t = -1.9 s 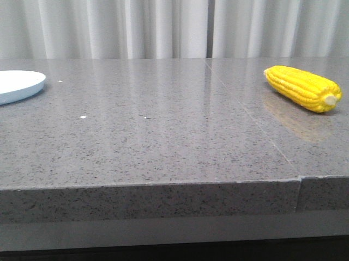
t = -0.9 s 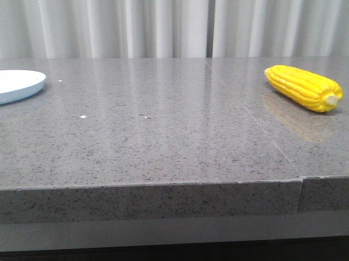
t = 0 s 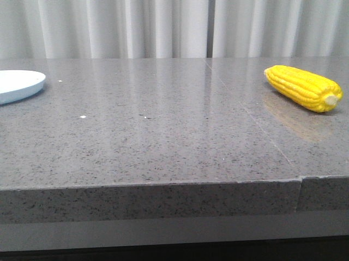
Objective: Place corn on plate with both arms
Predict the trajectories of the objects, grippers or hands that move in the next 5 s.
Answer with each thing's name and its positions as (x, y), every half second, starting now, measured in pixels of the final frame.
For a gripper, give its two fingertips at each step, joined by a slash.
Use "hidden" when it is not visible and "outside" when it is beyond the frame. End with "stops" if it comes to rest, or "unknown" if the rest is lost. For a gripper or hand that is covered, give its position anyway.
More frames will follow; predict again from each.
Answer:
light blue plate: (16, 86) (16, 86) (16, 86) (16, 86) (16, 86) (16, 86) (22, 81) (61, 59) (116, 75) (149, 93) (150, 98)
robot's left gripper: outside outside outside outside outside outside outside (6, 43)/(7, 43) (99, 59)/(99, 58) (98, 77)/(108, 73) (90, 17)/(112, 14)

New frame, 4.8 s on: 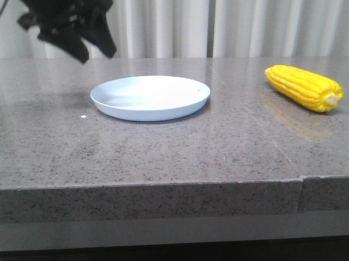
yellow corn cob: (304, 88) (304, 88) (304, 88) (304, 88) (304, 88) (304, 88) (297, 73) (280, 36) (194, 48) (154, 78) (152, 88)
robot's left gripper: (89, 52)/(110, 47) outside outside outside stops
robot's right gripper: outside outside outside outside outside (295, 59)/(337, 54) (287, 92)/(311, 89) (261, 41)/(286, 40) (153, 23)/(179, 32) (137, 82)/(163, 89) (141, 41)/(178, 50)

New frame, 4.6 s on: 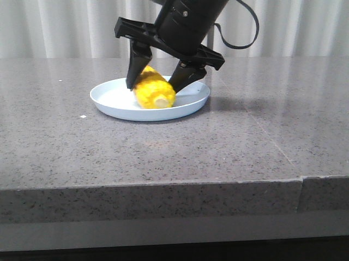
robot's right gripper: (134, 81)/(165, 90) (153, 10)/(192, 19) outside outside outside stops

